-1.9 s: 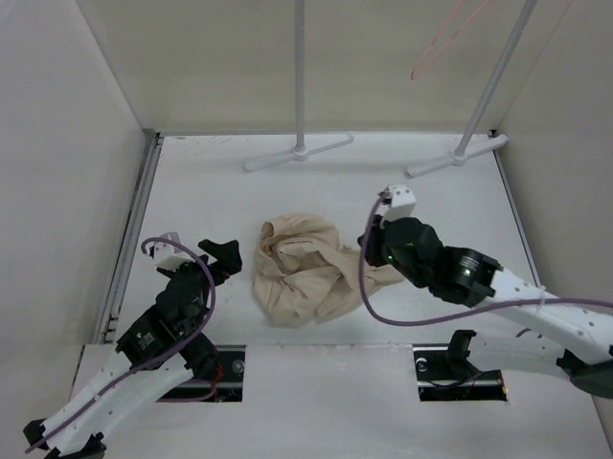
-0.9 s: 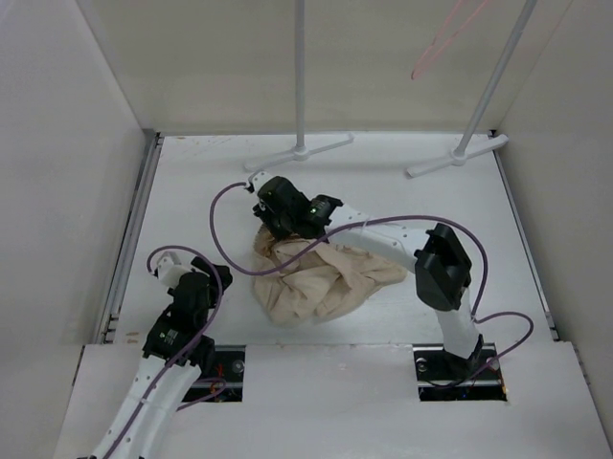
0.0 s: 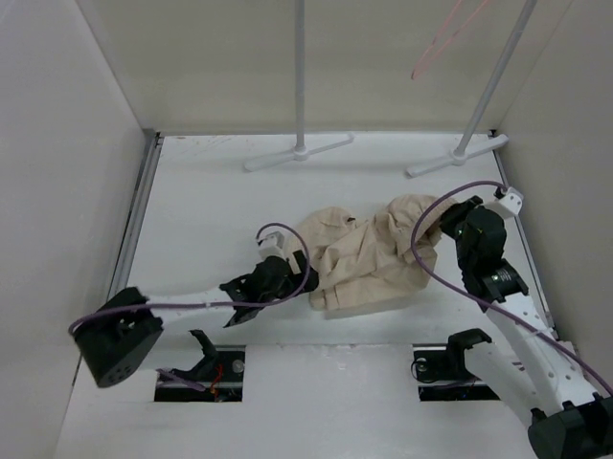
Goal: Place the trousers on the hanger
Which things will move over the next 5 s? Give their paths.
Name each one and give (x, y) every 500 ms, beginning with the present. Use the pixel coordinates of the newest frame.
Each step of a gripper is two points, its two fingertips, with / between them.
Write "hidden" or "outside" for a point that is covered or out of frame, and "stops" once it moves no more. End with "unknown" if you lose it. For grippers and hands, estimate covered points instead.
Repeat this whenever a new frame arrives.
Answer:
beige trousers: (369, 254) (373, 246) (223, 203) (279, 261) (277, 261) (274, 260) (271, 261) (339, 234) (392, 220) (399, 218) (384, 232)
robot's left gripper: (294, 282)/(320, 276) (329, 255)/(331, 254) (166, 181)/(172, 171) (212, 220)/(235, 198) (234, 251)/(251, 242) (239, 249)/(264, 240) (235, 251)/(267, 241) (250, 250)/(272, 245) (227, 239)/(238, 231) (231, 242)/(250, 229) (215, 242)/(232, 227)
robot's right gripper: (448, 204)/(449, 205) (434, 203)/(435, 203) (321, 174)/(321, 174) (424, 223)/(439, 234) (399, 247)/(419, 258) (389, 235)/(396, 240) (376, 242)/(377, 242) (479, 197)/(491, 216) (392, 226)/(394, 226) (324, 249)/(335, 252) (290, 308)/(296, 307)

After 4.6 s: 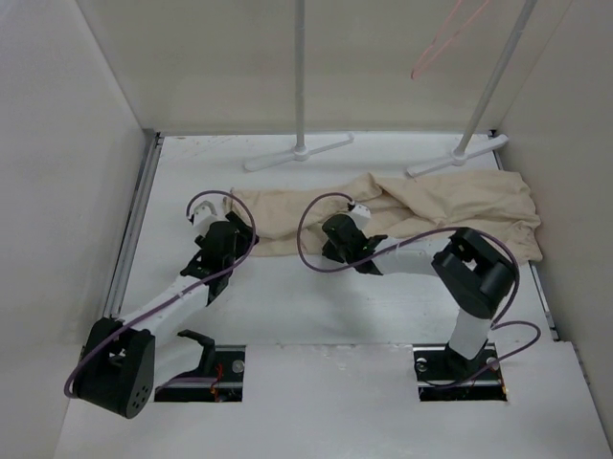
beige trousers: (399, 218) (380, 235) (362, 252) (360, 253) (360, 253) (356, 249) (351, 241) (351, 241) (348, 241) (329, 244) (327, 244)
robot's left gripper: (232, 242)/(251, 229) (214, 248)/(231, 233) (189, 268)/(203, 251) (185, 259)/(196, 244) (193, 244)/(199, 235) (179, 202)/(181, 200) (149, 185)/(173, 160) (175, 225)/(185, 212) (184, 211)/(186, 209) (154, 220)/(169, 190) (226, 221)/(229, 219)
robot's right gripper: (326, 248)/(328, 248) (286, 319)/(298, 317) (296, 293)/(321, 290) (315, 289)/(337, 286) (316, 290)/(337, 287) (313, 290)/(333, 286) (348, 256)/(359, 257) (362, 257)/(365, 257) (357, 266)/(363, 266) (352, 264)/(371, 265) (417, 223)/(430, 232)

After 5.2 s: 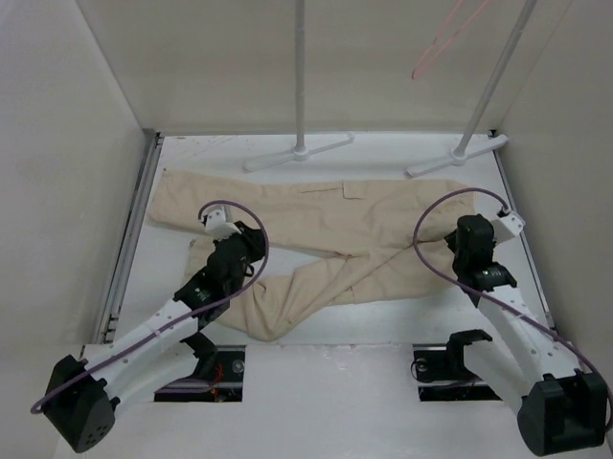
robot's left gripper: (257, 231)/(261, 229) (267, 251)/(271, 250) (268, 258)/(271, 258) (248, 254)/(255, 251) (240, 261)/(248, 256) (240, 261)/(252, 255) (244, 261)/(256, 256) (242, 260)/(254, 255) (219, 258)/(225, 254) (185, 276)/(200, 262) (189, 260)/(190, 259)
robot's right gripper: (458, 230)/(463, 236) (474, 262)/(484, 278) (477, 273)/(484, 285) (480, 267)/(481, 270) (497, 254)/(497, 254) (468, 266)/(473, 276) (467, 252)/(473, 268) (469, 257)/(469, 257) (500, 257)/(500, 257) (476, 244)/(476, 244) (470, 239)/(470, 239)

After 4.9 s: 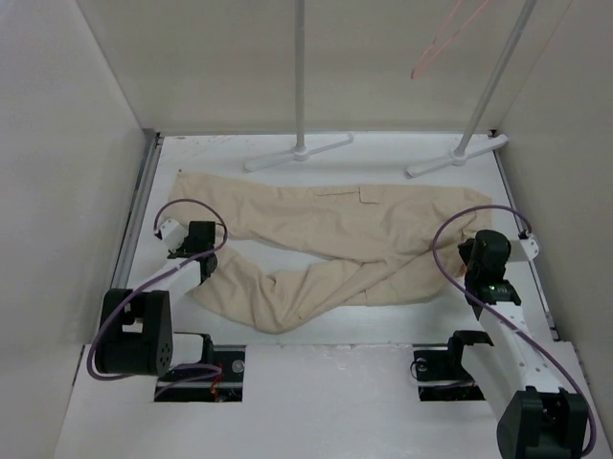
beige trousers: (334, 245) (330, 242) (328, 242) (328, 242) (327, 238) (321, 237) stops
robot's left gripper: (193, 264)/(195, 262) (161, 248)/(168, 235) (158, 291)/(166, 275) (175, 285)/(176, 282) (143, 264)/(144, 262) (145, 222)/(148, 218) (151, 266)/(161, 248) (155, 285)/(158, 273) (147, 267)/(148, 265) (138, 262)/(139, 255) (165, 286)/(169, 271)
robot's right gripper: (470, 239)/(470, 239) (465, 238)/(465, 238) (452, 235)/(452, 235) (444, 234)/(444, 234) (446, 233)/(446, 233) (445, 231)/(445, 231) (443, 229)/(443, 229) (442, 228)/(442, 228) (452, 229)/(452, 229) (469, 245)/(469, 245) (460, 241)/(460, 241)

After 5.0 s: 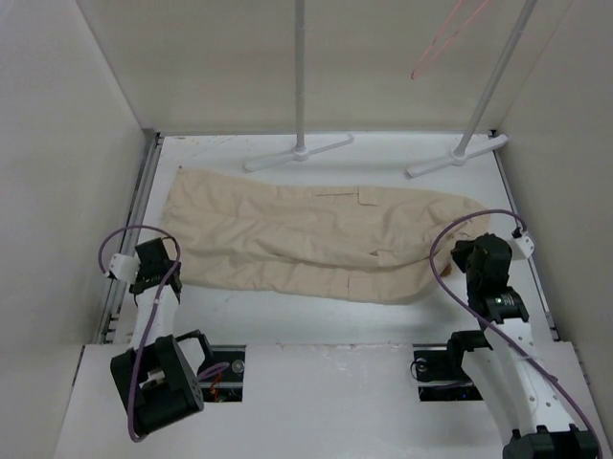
beige trousers: (320, 239) (318, 239) (315, 240) (312, 246) (308, 234) (310, 233) (312, 230) (311, 224) (307, 235) (313, 236) (323, 229)
robot's left gripper: (163, 285)/(168, 271) (150, 270)/(151, 264) (133, 255)/(134, 253) (101, 237)/(101, 234) (112, 206)/(113, 203) (105, 192)/(106, 190) (129, 169)/(130, 167) (102, 172)/(103, 169) (95, 201)/(96, 199) (125, 174)/(126, 172) (154, 153)/(156, 152)
robot's right gripper: (460, 241)/(460, 241) (453, 241)/(453, 241) (456, 240)/(456, 240) (485, 250)/(485, 250) (487, 233)/(487, 233) (492, 235)/(492, 235) (474, 223)/(474, 223) (493, 217)/(493, 217) (488, 246)/(488, 246) (478, 240)/(478, 240) (473, 224)/(473, 224)

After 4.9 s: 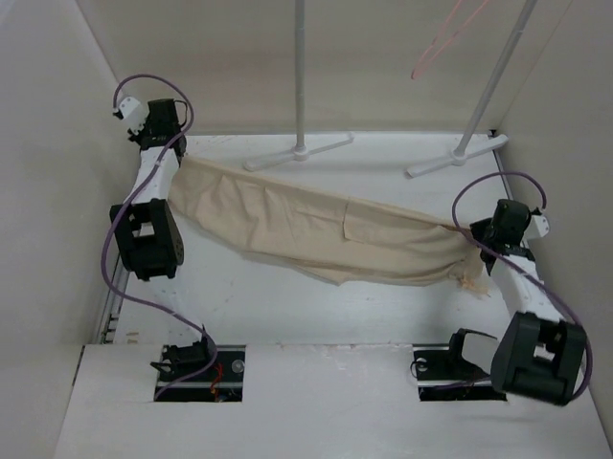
robot's left gripper: (148, 149)/(150, 147) (159, 149)/(161, 147) (151, 153)/(172, 138) (144, 198)/(157, 182) (167, 198)/(179, 180) (164, 199)/(166, 196) (157, 215)/(164, 199) (162, 187)/(170, 172) (161, 199)/(162, 197) (152, 216)/(166, 189) (238, 220)/(262, 201)
robot's right gripper: (478, 226)/(478, 226) (468, 221)/(468, 221) (471, 201)/(481, 220) (473, 201)/(478, 209) (427, 213)/(435, 220) (410, 220)/(420, 227) (422, 214)/(438, 227) (414, 216)/(431, 228) (414, 219)/(431, 231) (449, 221)/(463, 240) (459, 246)/(468, 266)

